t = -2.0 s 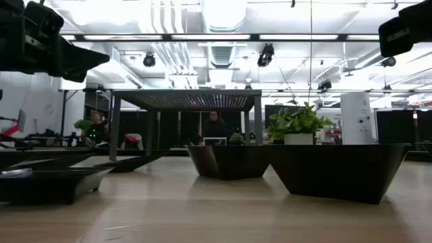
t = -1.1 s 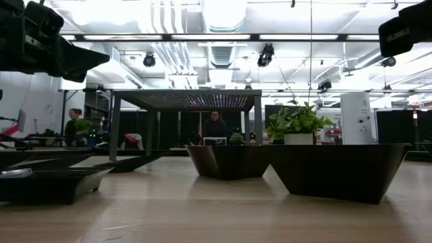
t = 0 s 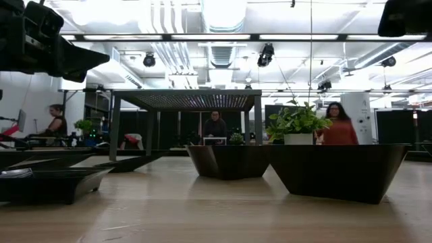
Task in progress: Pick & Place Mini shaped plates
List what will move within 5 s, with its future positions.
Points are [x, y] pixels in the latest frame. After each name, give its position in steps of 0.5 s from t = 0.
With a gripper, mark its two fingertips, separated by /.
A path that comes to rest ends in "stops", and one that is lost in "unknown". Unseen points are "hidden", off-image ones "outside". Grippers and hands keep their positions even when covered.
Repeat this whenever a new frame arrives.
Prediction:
black square mini plate: hidden hidden hidden hidden hidden hidden hidden hidden hidden [242, 67] [236, 79]
robot's right gripper: [410, 7]/[409, 7] outside [369, 5]/[368, 6] [340, 47]/[327, 55] [344, 103]/[333, 102] [323, 140]/[320, 138] [324, 154]/[323, 152] [324, 152]/[323, 152] [273, 78]/[273, 78] [238, 63]/[238, 63] [232, 79]/[232, 79]

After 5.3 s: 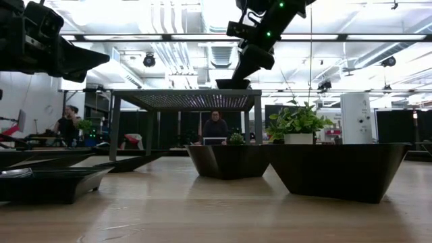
robot's right gripper: [231, 83]/[231, 83] [231, 83]/[231, 83] [231, 83]/[231, 83] [232, 77]/[232, 74] [250, 64]/[247, 63] [314, 49]/[311, 54] [422, 27]/[413, 42] outside outside outside outside

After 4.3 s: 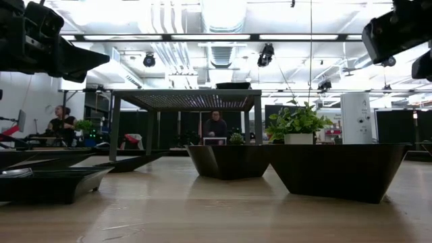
black angular mini dish: hidden hidden [384, 103] [321, 79] [259, 55] [233, 51] [232, 61] [231, 68] [232, 72] [233, 74] [233, 77]
robot's right gripper: outside outside [363, 79]/[363, 79] [278, 39]/[278, 39] [245, 44]/[245, 44] [228, 53]/[228, 53] [227, 62]/[227, 62] [229, 66]/[229, 66] [231, 71]/[231, 71] [233, 74]/[233, 74] [232, 74]/[232, 74]

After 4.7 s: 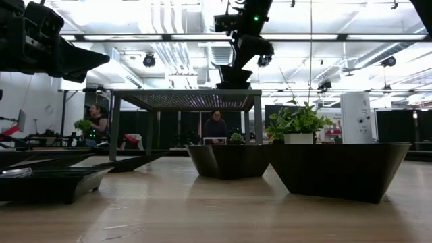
black angular mini dish: [233, 74] [233, 79] [233, 84] [234, 89] stops
robot's right gripper: [233, 74]/[233, 74] [232, 74]/[231, 73] [233, 75]/[231, 72] [230, 72]/[229, 69] [222, 58]/[220, 55] [223, 21]/[218, 26] outside outside [258, 34]/[244, 39] [239, 100]/[224, 96] [236, 121]/[222, 115]

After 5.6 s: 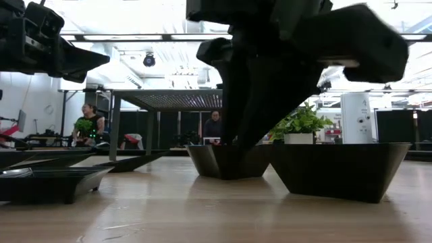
black angular mini dish: [229, 161] [227, 161] [226, 161] [226, 161] [225, 145] [223, 120] [220, 95] [225, 70] [231, 45] [231, 57] [231, 68]
robot's right gripper: [240, 148]/[228, 141] [237, 152]/[235, 151] [226, 98]/[226, 97] [236, 132]/[225, 126] [243, 157]/[230, 148] [237, 157]/[236, 157] [222, 99]/[222, 99] [226, 33]/[226, 33] [228, 43]/[228, 43] [232, 67]/[232, 67] [228, 72]/[228, 72]

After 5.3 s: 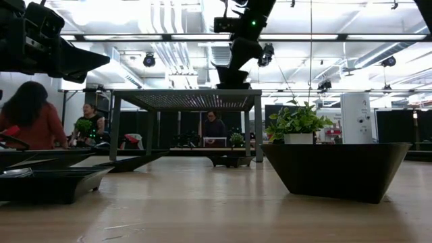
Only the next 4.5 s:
black angular mini dish: [231, 75] [232, 84] [233, 89] stops
robot's right gripper: [228, 75]/[228, 75] [229, 79]/[229, 78] [220, 58]/[220, 56] [212, 36]/[211, 35] [214, 27]/[213, 26] [221, 20]/[220, 20] [253, 24]/[250, 25] [305, 2]/[291, 8] [379, 79]/[330, 76] outside/[381, 123]

